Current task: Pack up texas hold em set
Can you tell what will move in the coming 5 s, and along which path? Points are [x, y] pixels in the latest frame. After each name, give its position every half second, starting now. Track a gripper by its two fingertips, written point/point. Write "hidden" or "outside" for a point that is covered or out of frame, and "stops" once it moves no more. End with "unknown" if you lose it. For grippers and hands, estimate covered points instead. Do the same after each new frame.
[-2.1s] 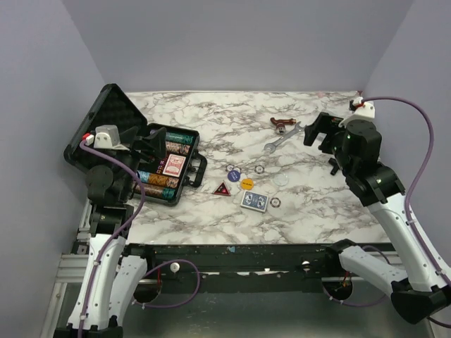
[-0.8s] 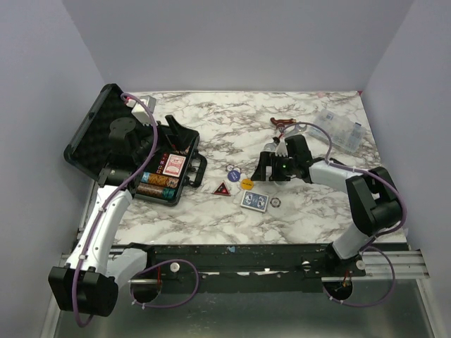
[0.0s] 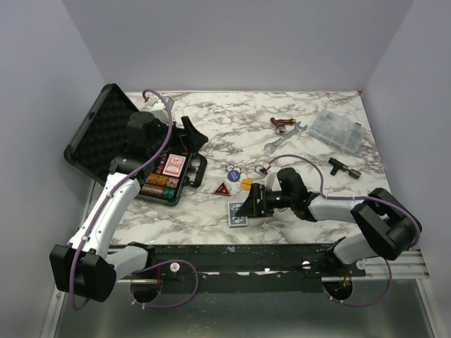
robot's left gripper: [187, 138]/[207, 138] [204, 198]/[226, 197] [227, 206]/[252, 209] [223, 216]/[248, 219] [224, 216]/[246, 219] [221, 208]/[237, 213] [170, 159]/[186, 165] [140, 134]/[156, 141] [140, 143]/[155, 150] [139, 146]/[154, 153] [140, 150]/[154, 157]
robot's right gripper: [237, 213]/[247, 215] [266, 180]/[283, 180] [283, 181]/[302, 182] [283, 182]/[302, 183] [282, 182]/[301, 184] [282, 182]/[301, 184] [282, 182]/[301, 184] [282, 183]/[301, 184] [281, 184]/[301, 186] stops

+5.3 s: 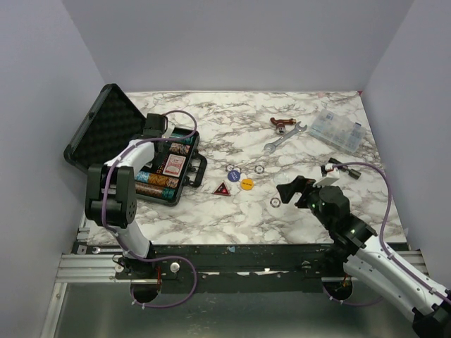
robot's left gripper: [139, 153]/[153, 160] [140, 155]/[154, 162] [135, 152]/[157, 161] [140, 146]/[148, 149] [136, 150]/[139, 152] [138, 152]/[140, 153] [148, 159]/[150, 160] [134, 142]/[152, 145] [208, 146]/[227, 153] [213, 175]/[236, 176] [217, 182]/[237, 192]

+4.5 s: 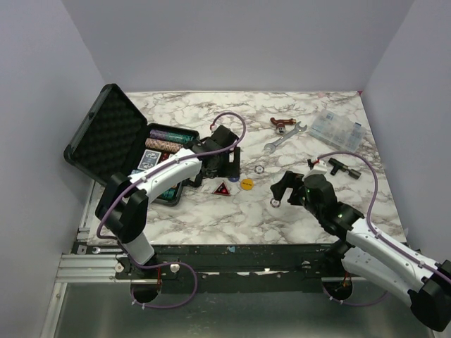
red and black triangular button: [222, 189] [222, 189] [222, 189] [222, 189] [222, 189] [221, 189] [217, 182] [201, 161] [179, 158] stops
robot's left gripper: [213, 176]/[236, 176] [217, 182]/[237, 192] [217, 187]/[235, 199] [216, 186]/[232, 198] [216, 186]/[233, 198] [219, 188]/[231, 196] [218, 186]/[230, 194] [188, 150]/[201, 155] [172, 154]/[186, 156] stops

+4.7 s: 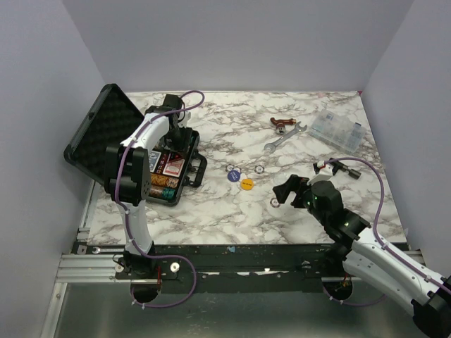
clear round dealer button: [280, 180] [280, 180] [280, 180] [280, 180] [280, 180] [280, 180] [280, 180] hidden [248, 182] stops
yellow big blind button: [247, 184] [247, 184] [247, 184] [247, 184] [247, 184] [247, 184] [242, 185] [237, 187] stops
robot's left gripper: [171, 155]/[184, 157] [171, 157]/[184, 159] [169, 157]/[187, 160] [178, 148]/[197, 150] [204, 153]/[222, 158] [206, 151]/[224, 157] [206, 151]/[224, 157] [207, 155]/[225, 160] [230, 174]/[244, 181] [243, 171]/[259, 178] [242, 176]/[259, 184]
robot's right gripper: [275, 187]/[295, 189] [275, 187]/[295, 190] [274, 188]/[295, 190] [273, 189]/[294, 192] [265, 174]/[289, 175] [274, 175]/[295, 178] [265, 178]/[281, 179] [238, 195]/[257, 193] [279, 171]/[302, 178] [301, 171]/[321, 179] [300, 174]/[321, 181]

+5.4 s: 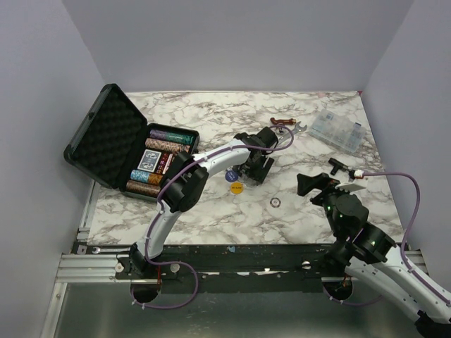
clear round dealer button: [248, 182] [248, 182] [248, 180] hidden [162, 144] [155, 151] [150, 156] [150, 157] [150, 157] hidden hidden
robot's left gripper: [242, 176]/[257, 184] [241, 176]/[257, 184] [245, 175]/[255, 181] [207, 148]/[220, 153] [147, 145]/[160, 144] [144, 153]/[157, 152] [142, 152]/[155, 150] [141, 154]/[158, 152] [153, 139]/[171, 138] [216, 165]/[234, 170] [219, 179]/[238, 181]

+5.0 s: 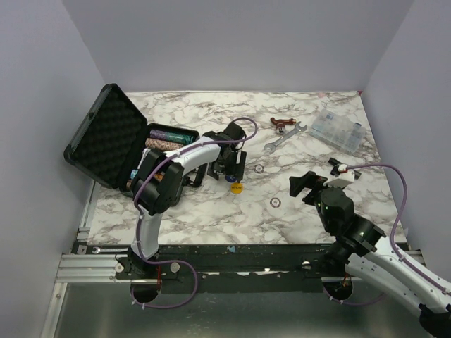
blue small blind button: [231, 176] [231, 176] [232, 176] [231, 176] [213, 166] [170, 151] [149, 163] [146, 165] [144, 165] [144, 165] hidden
robot's left gripper: [219, 179]/[239, 181] [222, 175]/[240, 178] [225, 176]/[240, 179] [228, 176]/[237, 178] [221, 166]/[231, 169] [160, 150]/[170, 148] [146, 161]/[156, 159] [140, 167]/[150, 165] [137, 166]/[149, 164] [136, 164]/[152, 162] [187, 149]/[206, 155]

